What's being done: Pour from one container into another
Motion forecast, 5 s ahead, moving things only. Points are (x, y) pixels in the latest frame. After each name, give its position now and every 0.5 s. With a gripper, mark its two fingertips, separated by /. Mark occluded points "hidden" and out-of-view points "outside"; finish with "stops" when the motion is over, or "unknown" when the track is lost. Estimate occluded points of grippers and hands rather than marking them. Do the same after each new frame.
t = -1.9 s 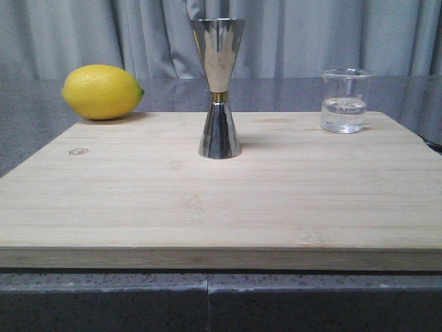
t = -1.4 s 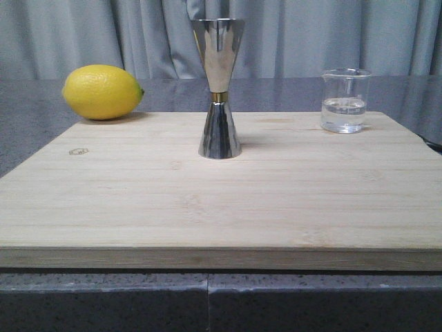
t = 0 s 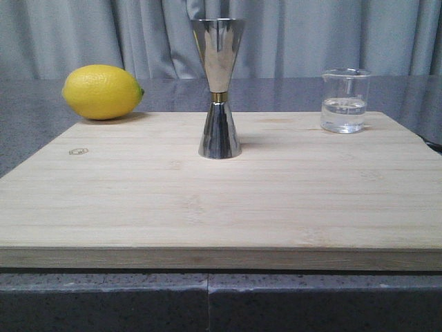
robot's left gripper: outside outside outside outside outside outside (136, 50)/(179, 60) (184, 82)/(225, 94) (212, 83)/(252, 94) (219, 98)/(257, 109) (221, 89)/(255, 97)

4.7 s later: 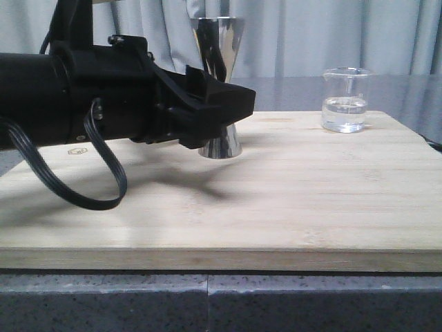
steel double-cone jigger: (219, 89) (219, 89) (219, 89) (219, 88) (219, 85) (224, 80) (233, 72) (239, 72) (243, 76) (245, 79) (248, 82)
robot's left gripper: (219, 94)/(254, 103) (223, 90)/(252, 97) (226, 91)/(249, 96) (230, 92)/(244, 95) (232, 92)/(243, 95) (235, 76)/(245, 78) (245, 67)/(256, 68) (257, 73)/(267, 74) (258, 82)/(268, 84) (261, 85)/(271, 87) (265, 88)/(275, 90)
robot's right gripper: outside outside outside outside outside outside outside (398, 74)/(441, 72) (354, 84)/(395, 80) (336, 94)/(375, 89) (330, 100)/(368, 96)

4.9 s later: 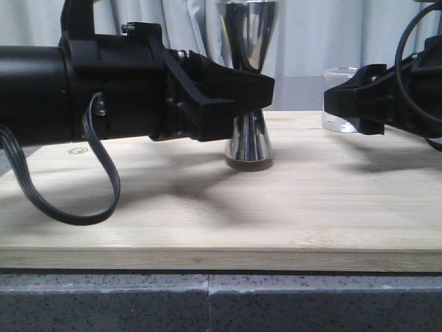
small clear glass beaker: (345, 100) (345, 100) (345, 100) (345, 100) (345, 100) (345, 100) (345, 100) (345, 100) (340, 100) (349, 55) (360, 0)
robot's right gripper: (329, 99)/(367, 94) (328, 100)/(366, 95) (318, 92)/(355, 89) (316, 94)/(352, 90) (315, 108)/(351, 104) (315, 107)/(351, 103) (315, 105)/(351, 101) (315, 105)/(345, 101) (311, 105)/(339, 100) (321, 60)/(350, 55) outside

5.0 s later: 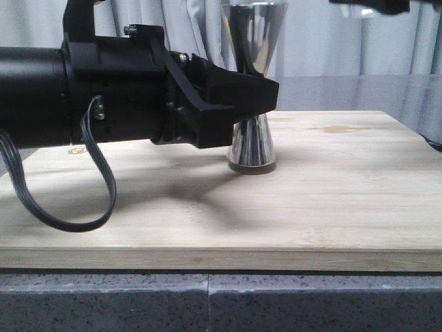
steel double-cone jigger: (253, 85) (257, 89) (259, 91) (260, 91) (260, 91) (260, 91) (260, 92) (263, 95) (266, 99) stops
robot's left gripper: (269, 90)/(279, 93) (273, 94)/(283, 97) (274, 95)/(285, 98) (275, 96)/(285, 99) (275, 96)/(285, 99) (275, 96)/(285, 99) (276, 96)/(286, 99) (279, 100)/(289, 103) (283, 104)/(293, 108) stops

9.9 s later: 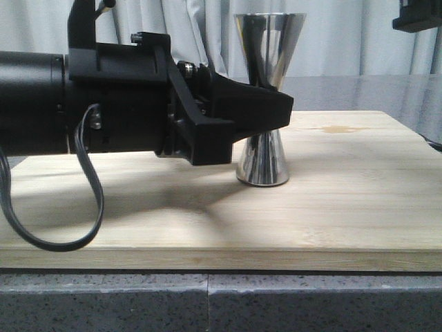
small clear glass beaker: hidden hidden hidden hidden hidden hidden hidden hidden (335, 12) (344, 39) (345, 63)
robot's right gripper: outside outside outside outside outside outside outside outside (317, 10)/outside (340, 41)/(357, 35) (328, 70)/(341, 65)

